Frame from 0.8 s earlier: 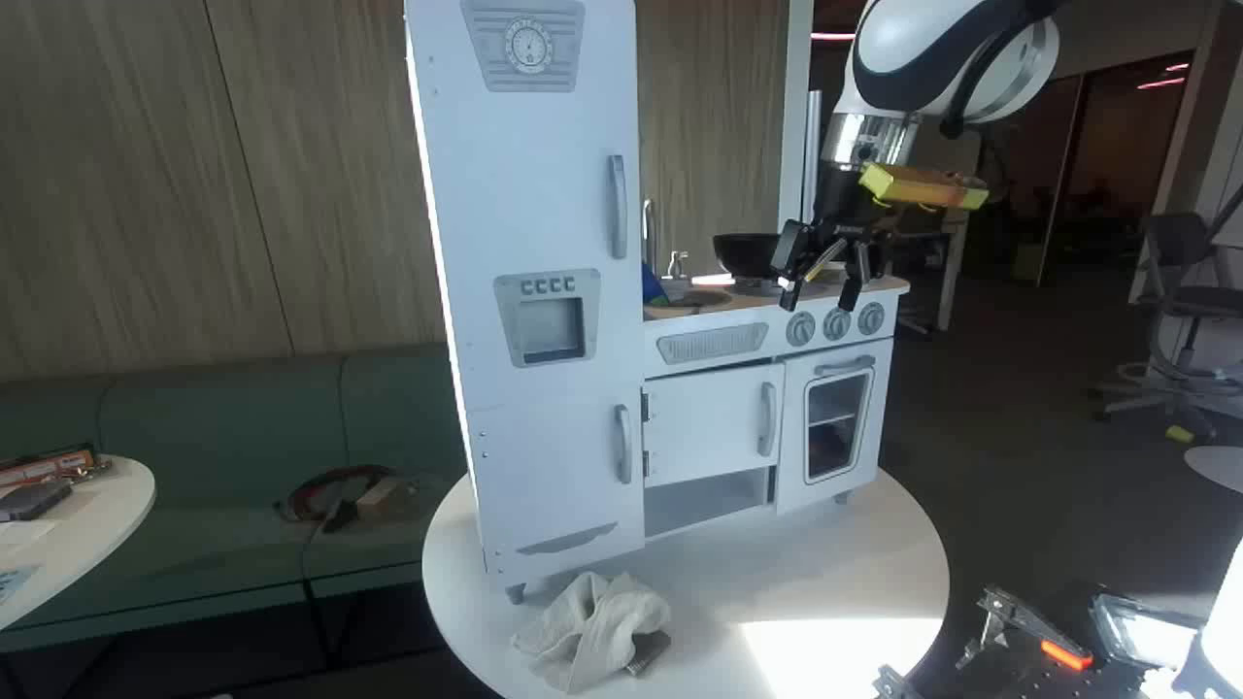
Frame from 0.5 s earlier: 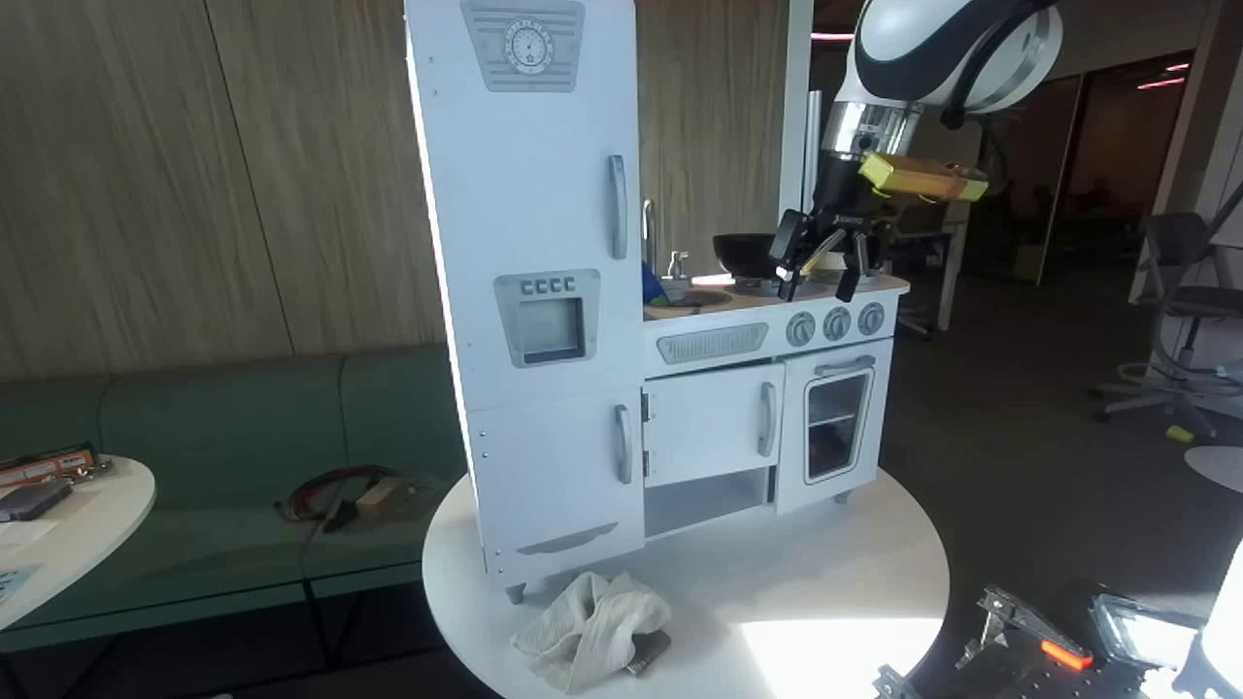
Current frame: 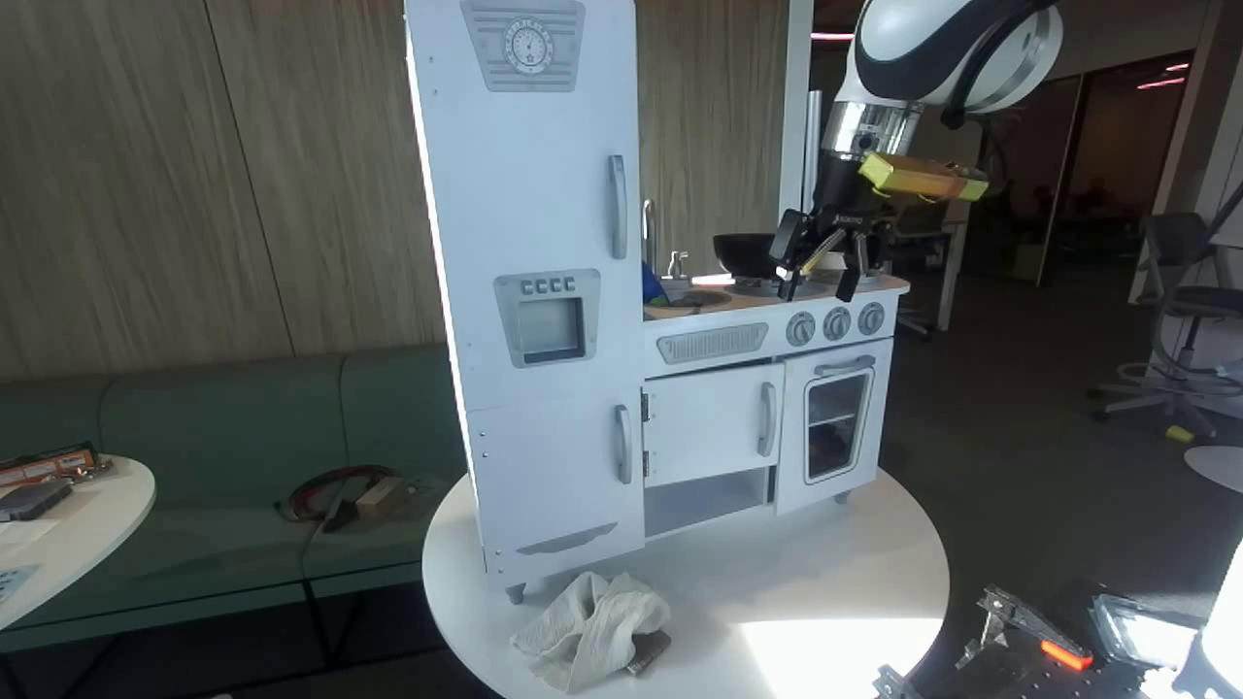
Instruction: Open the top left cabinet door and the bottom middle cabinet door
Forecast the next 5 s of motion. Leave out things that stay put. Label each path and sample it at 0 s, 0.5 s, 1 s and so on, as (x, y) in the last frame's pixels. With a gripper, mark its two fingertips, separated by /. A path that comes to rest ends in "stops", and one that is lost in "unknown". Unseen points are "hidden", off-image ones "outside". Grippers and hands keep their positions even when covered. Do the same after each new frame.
tall white fridge door: (536, 204) (536, 204) (536, 204) (536, 204) (536, 205) (533, 207) (517, 214) (497, 221) (467, 228) (444, 233) (440, 233)
gripper: (841, 296)/(788, 296) (830, 300)/(782, 303) (744, 276)/(708, 290) (653, 243)/(623, 262) (621, 220)/(595, 247) (636, 230)/(618, 252) (706, 241)/(698, 259) (751, 237)/(720, 248) (786, 249)/(751, 262) (751, 246)/(715, 258) (747, 307)/(714, 315)

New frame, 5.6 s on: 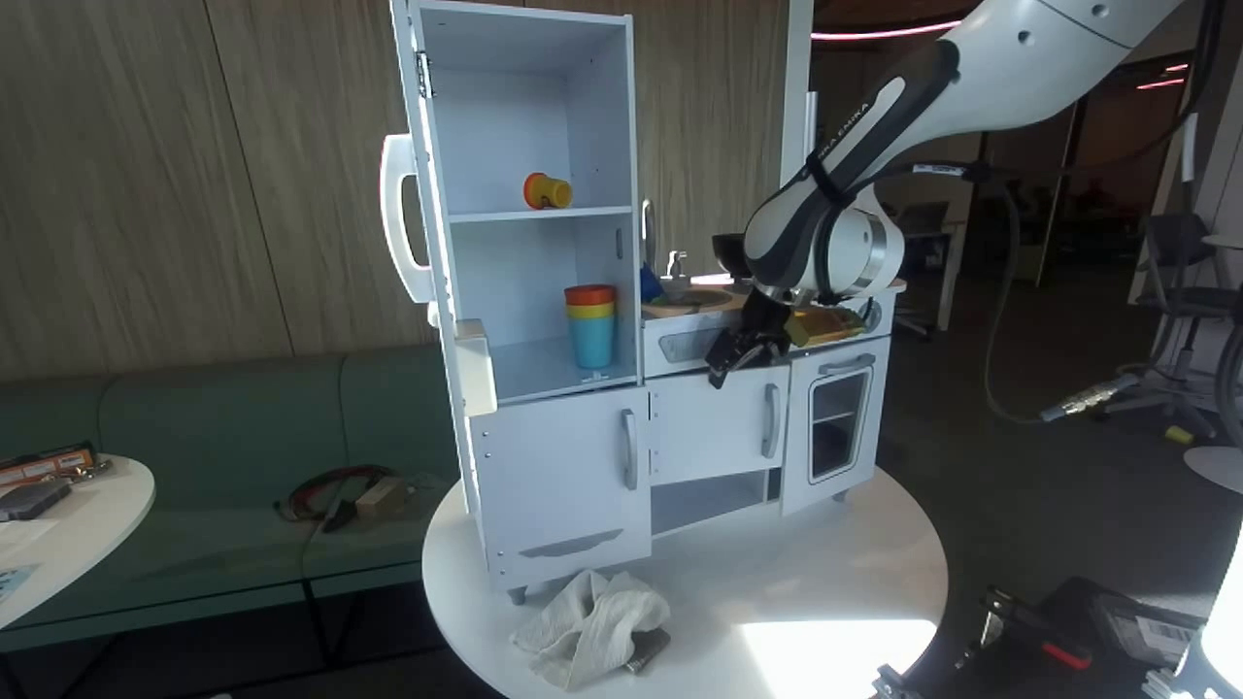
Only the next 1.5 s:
small white cabinet door: (717, 425) (717, 427) (723, 458) (686, 482)
gripper: (750, 372)/(715, 382) (743, 372)/(708, 382) (692, 381)/(654, 383) (679, 396)/(642, 408)

